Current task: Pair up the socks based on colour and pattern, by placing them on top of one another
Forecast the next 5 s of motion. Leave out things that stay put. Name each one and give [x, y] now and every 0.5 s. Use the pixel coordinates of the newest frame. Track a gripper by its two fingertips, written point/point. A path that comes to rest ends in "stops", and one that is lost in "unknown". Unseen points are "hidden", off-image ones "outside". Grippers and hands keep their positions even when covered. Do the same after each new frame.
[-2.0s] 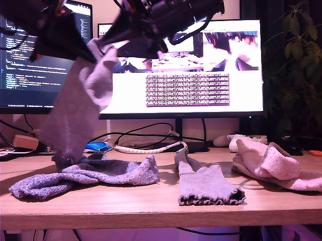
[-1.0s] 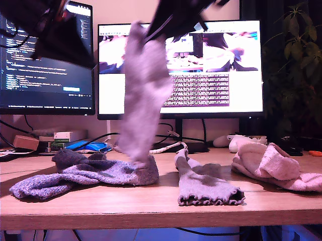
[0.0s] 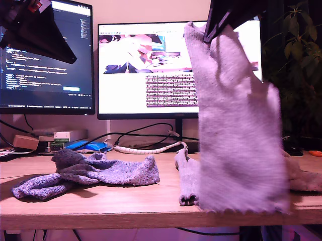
lilac ribbed sock with frilled cuff: [238, 128] [225, 140] [211, 152] [203, 163] [205, 168] stops
purple speckled knit sock: [110, 170] [110, 170] [110, 170] [110, 170] [110, 170] [110, 170] [110, 170] [110, 170] [113, 166] [120, 155] [125, 148]
purple speckled knit sock: [61, 180] [61, 180] [61, 180] [61, 180] [61, 180] [61, 180] [61, 180] [61, 180] [64, 180] [69, 180] [74, 181]
left gripper: [72, 64]/[77, 59] [71, 66]/[75, 61] [69, 67]/[74, 62] [68, 69]/[72, 64] [63, 75]/[67, 71] [55, 91]/[60, 88] [52, 103]/[57, 99] [50, 104]/[56, 100] [51, 113]/[57, 110] [52, 136]/[60, 134] [51, 162]/[62, 159]
right gripper: [204, 41]/[208, 43] [196, 72]/[199, 74] [187, 104]/[191, 105] [179, 116]/[182, 117] [158, 102]/[162, 104] [138, 102]/[142, 104] [144, 128]/[153, 131] [145, 156]/[157, 159] [149, 150]/[154, 151] [155, 129]/[159, 129] [159, 115]/[163, 115]

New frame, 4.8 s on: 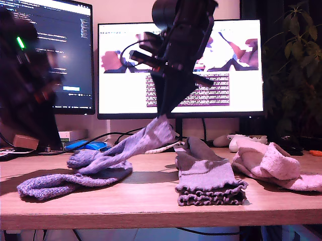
purple speckled knit sock: [124, 149] [127, 147] [127, 147] [124, 146] [120, 146] [123, 153] [131, 153] stops
purple speckled knit sock: [73, 181] [74, 180] [69, 180] [42, 181] [22, 180] [11, 180] [5, 179] stops
left gripper: [53, 150]/[61, 148] [48, 180]/[62, 175] [38, 179]/[45, 177] [3, 174]/[10, 172] [0, 175]/[0, 173] [0, 175]/[0, 173] [0, 173]/[0, 171] [34, 158]/[40, 156] [68, 144]/[80, 141] [101, 144]/[106, 142] [95, 168]/[100, 166]
right gripper: [158, 116]/[163, 116] [159, 113]/[164, 113] [162, 114]/[166, 114] [163, 114]/[166, 114] [163, 114]/[166, 114] [163, 114]/[166, 114] [166, 113]/[169, 113] [162, 114]/[166, 114] stops

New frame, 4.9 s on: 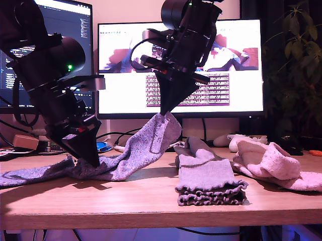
purple speckled knit sock: [131, 155] [132, 159] [131, 158] [132, 162] [131, 175] [129, 179] stops
left gripper: [95, 168]/[100, 165] [95, 171]/[99, 169] [105, 156]/[110, 153] [118, 151]/[123, 147] [118, 164]/[127, 157] [103, 173]/[123, 155] [81, 165]/[100, 148] [54, 147]/[65, 139] [39, 134]/[45, 132] [42, 130]/[48, 128] [51, 142]/[57, 139]
right gripper: [161, 115]/[165, 115] [159, 113]/[163, 114] [154, 114]/[158, 115] [147, 126]/[151, 127] [142, 144]/[146, 144] [136, 144]/[144, 143] [134, 136]/[141, 136] [135, 124]/[139, 124] [131, 113]/[135, 114] [123, 106]/[126, 108] [144, 94]/[147, 96]

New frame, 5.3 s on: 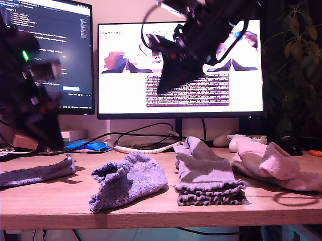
purple speckled knit sock: [9, 179] [9, 179] [21, 179] [46, 167] [57, 163] [62, 162] [65, 163] [67, 163] [74, 166] [88, 157] [104, 134]
left gripper: [57, 152]/[65, 150] [51, 167]/[70, 168] [69, 174]/[77, 172] [89, 144]/[93, 141] [100, 131]/[104, 129] [106, 129]/[110, 126] [109, 128]/[113, 126] [112, 128]/[116, 126] [101, 122]/[107, 117] [83, 113]/[89, 108] [77, 108]/[82, 105]
right gripper: [157, 93]/[160, 95] [159, 93]/[162, 95] [155, 88]/[158, 91] [153, 81]/[157, 86] [135, 83]/[143, 98] [120, 92]/[132, 112] [118, 107]/[129, 127] [116, 117]/[124, 132] [115, 114]/[121, 120] [121, 86]/[126, 88] [121, 51]/[126, 53]

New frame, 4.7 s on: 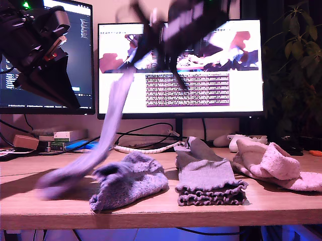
purple speckled knit sock: [95, 150] [111, 123] [125, 104] [134, 118] [132, 133] [123, 149] [115, 164] stops
left gripper: [76, 109]/[80, 106] [78, 108]/[83, 104] [81, 106]/[85, 102] [82, 104]/[87, 100] [83, 103]/[88, 99] [83, 103]/[88, 99] [83, 103]/[88, 99] [78, 104]/[83, 100] [60, 101]/[65, 97] [57, 101]/[62, 97] [71, 105]/[77, 101]
right gripper: [124, 68]/[129, 70] [120, 40]/[124, 42] [119, 21]/[123, 23] [133, 34]/[137, 36] [136, 61]/[140, 63] [131, 98]/[135, 99] [127, 134]/[131, 136] [128, 93]/[137, 96] [131, 90]/[135, 92] [138, 74]/[142, 76] [168, 74]/[172, 77]

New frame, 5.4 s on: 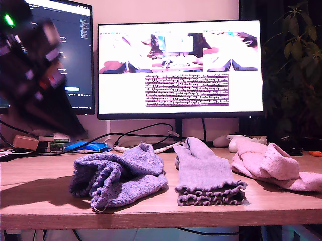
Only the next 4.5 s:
purple speckled knit sock: [115, 166] [115, 166] [118, 164] [129, 147] [127, 157] [124, 162] stops
left gripper: [77, 138]/[85, 133] [85, 154]/[95, 150] [99, 162]/[107, 158] [122, 132]/[128, 128] [122, 144]/[128, 140] [117, 123]/[130, 115] [106, 103]/[115, 97] [80, 77]/[85, 73] outside outside

